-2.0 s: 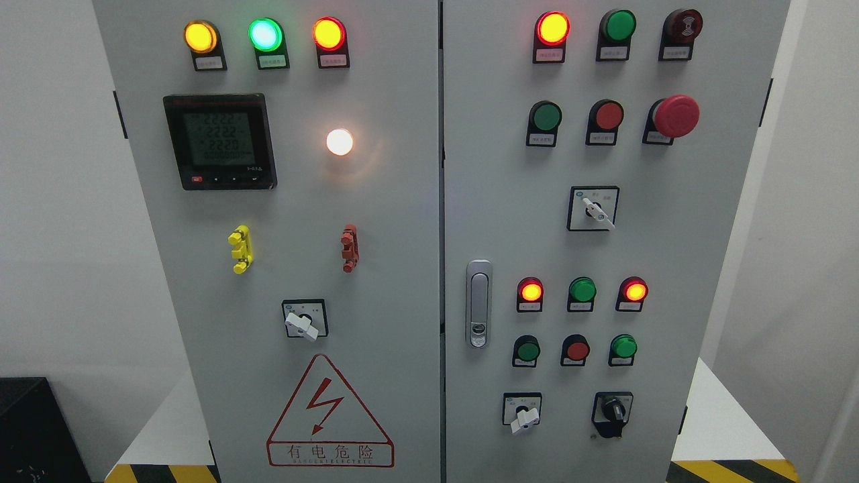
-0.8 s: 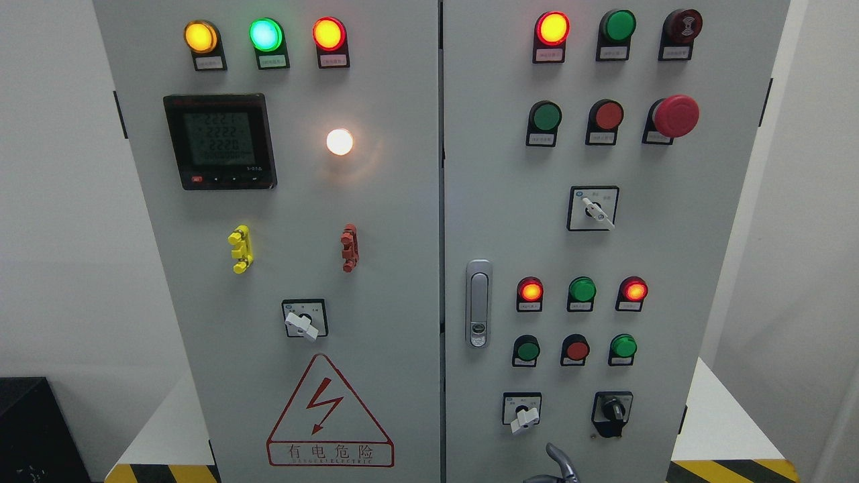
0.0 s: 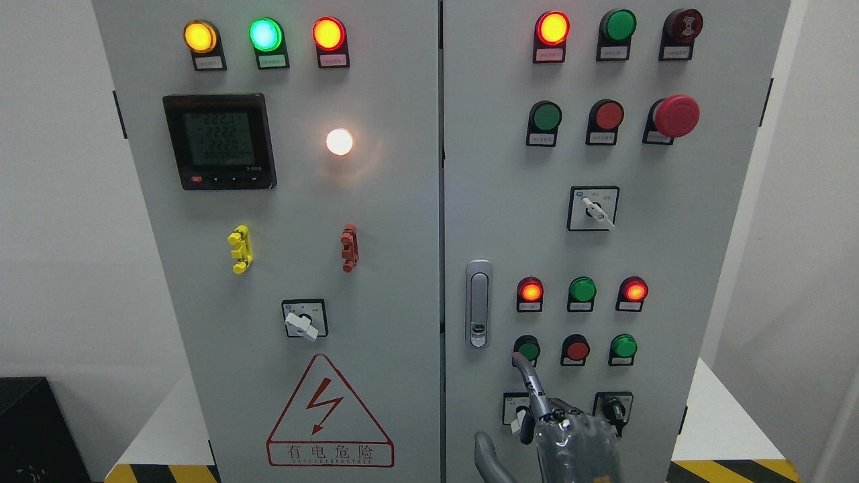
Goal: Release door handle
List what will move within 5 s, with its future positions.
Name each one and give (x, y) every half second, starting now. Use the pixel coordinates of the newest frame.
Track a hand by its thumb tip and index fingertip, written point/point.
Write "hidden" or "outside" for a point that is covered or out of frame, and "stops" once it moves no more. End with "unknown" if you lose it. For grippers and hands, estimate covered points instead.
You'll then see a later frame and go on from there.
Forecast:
grey robot hand: (481, 435)/(515, 356) (476, 402)/(506, 329) (466, 400)/(489, 326) (462, 400)/(481, 327) (459, 398)/(478, 326) (458, 396)/(475, 325) (458, 396)/(475, 325) (459, 396)/(475, 325) (460, 397)/(476, 325) (461, 401)/(479, 328) (461, 405)/(480, 332)

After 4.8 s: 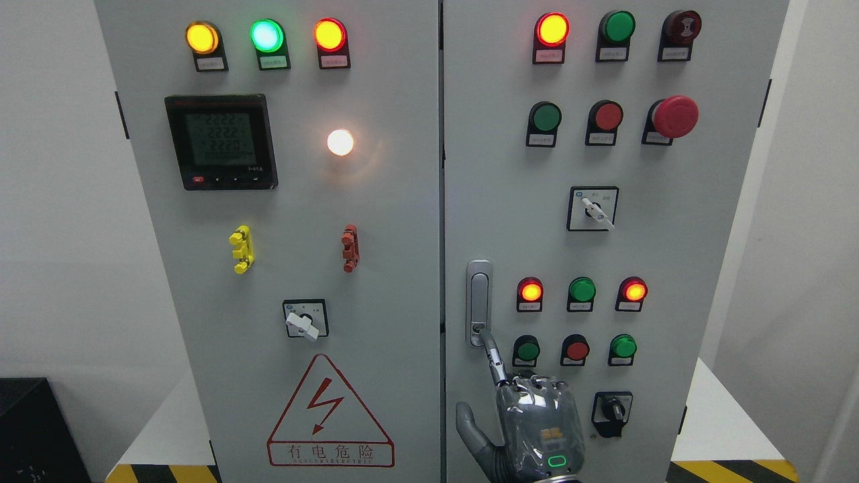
grey robot hand: (462, 404)/(481, 331) (460, 408)/(479, 334) (460, 412)/(479, 338) (460, 416)/(479, 341) (460, 416)/(479, 341) (460, 413)/(479, 339) (462, 412)/(484, 354) (464, 410)/(488, 369) (466, 396)/(496, 367) (470, 373)/(505, 356) (471, 347)/(511, 339)

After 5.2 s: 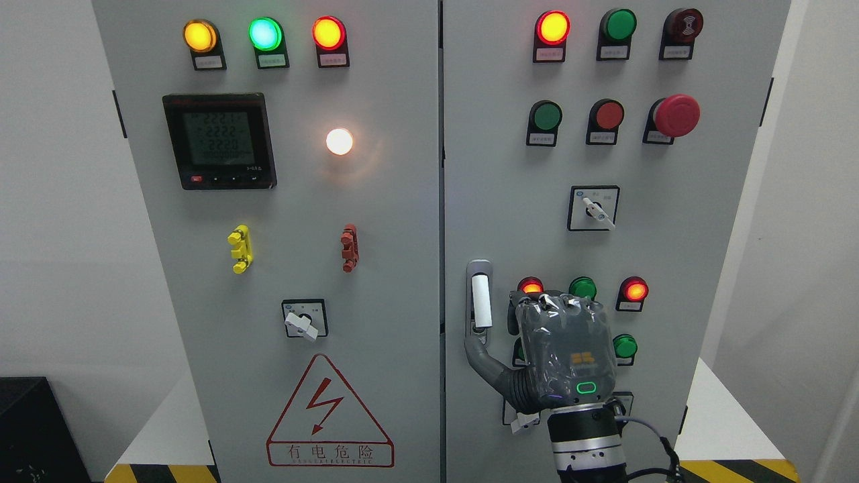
grey robot hand: (471, 337)/(513, 330) (470, 333)/(512, 327) (467, 330)/(508, 323) (467, 327)/(510, 321) (469, 326)/(512, 325) (472, 326)/(514, 327) (473, 325)/(516, 328) (474, 325)/(518, 329) (477, 324)/(522, 329) (483, 322)/(525, 328) (488, 320)/(528, 326)

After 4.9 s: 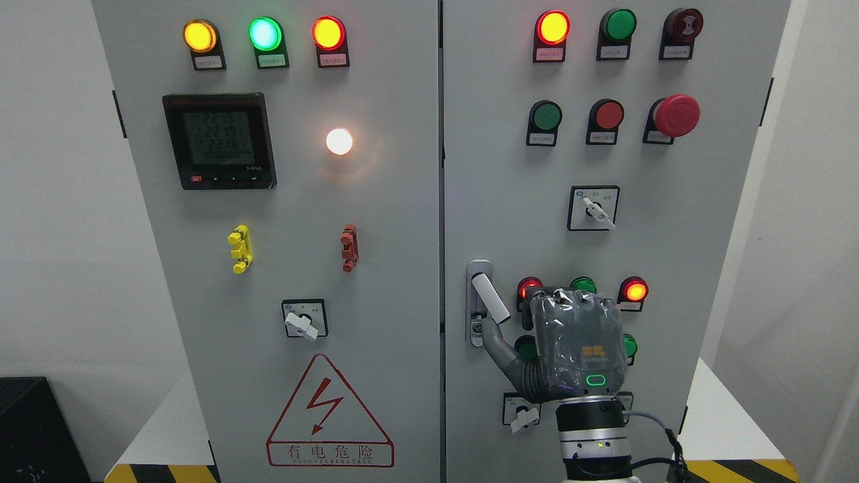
grey robot hand: (487, 321)/(528, 326) (493, 318)/(532, 326) (499, 315)/(537, 325) (503, 311)/(541, 321) (509, 307)/(545, 318) (510, 305)/(547, 315) (511, 303)/(548, 314) (511, 303)/(548, 314) (511, 303)/(548, 315) (510, 323)/(544, 334) (522, 338)/(554, 335)

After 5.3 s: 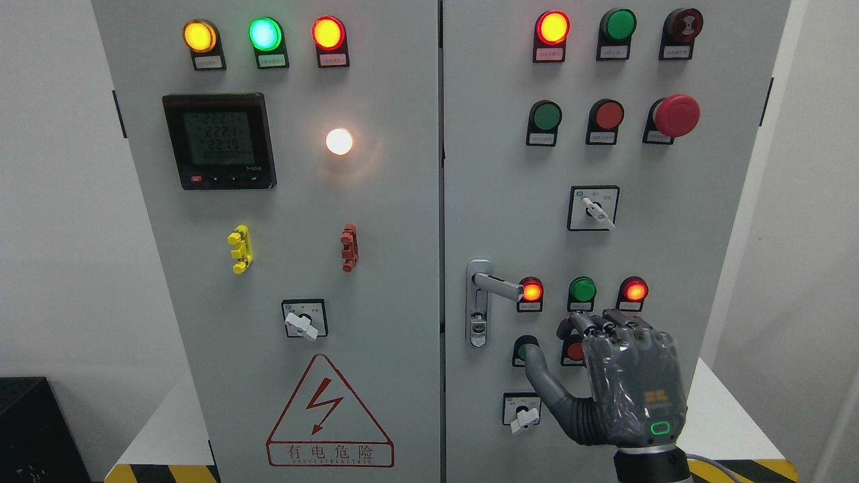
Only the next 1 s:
grey robot hand: (529, 346)/(561, 335) (560, 354)/(587, 309) (592, 365)/(630, 289)

